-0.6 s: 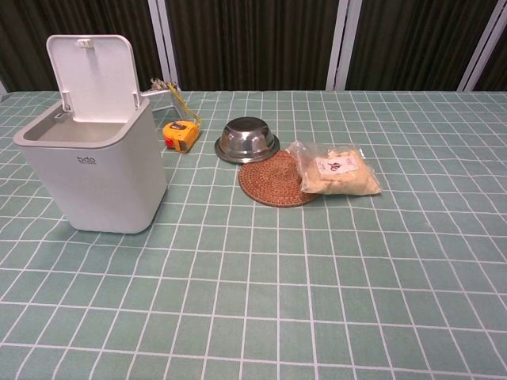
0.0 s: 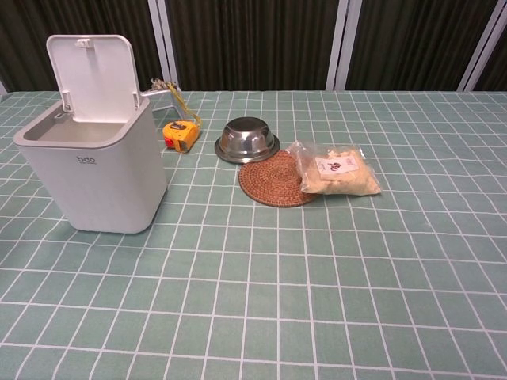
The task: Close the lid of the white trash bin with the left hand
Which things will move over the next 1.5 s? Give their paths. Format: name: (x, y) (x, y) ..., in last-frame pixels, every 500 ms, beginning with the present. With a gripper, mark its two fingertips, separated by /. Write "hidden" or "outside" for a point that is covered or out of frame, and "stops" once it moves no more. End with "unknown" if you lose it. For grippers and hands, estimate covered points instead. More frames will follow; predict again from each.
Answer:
white trash bin lid: (95, 78) (95, 78) (90, 88) (88, 108)
left gripper: outside (67, 24)/(87, 2) (59, 64)/(88, 55) (38, 105)/(78, 107)

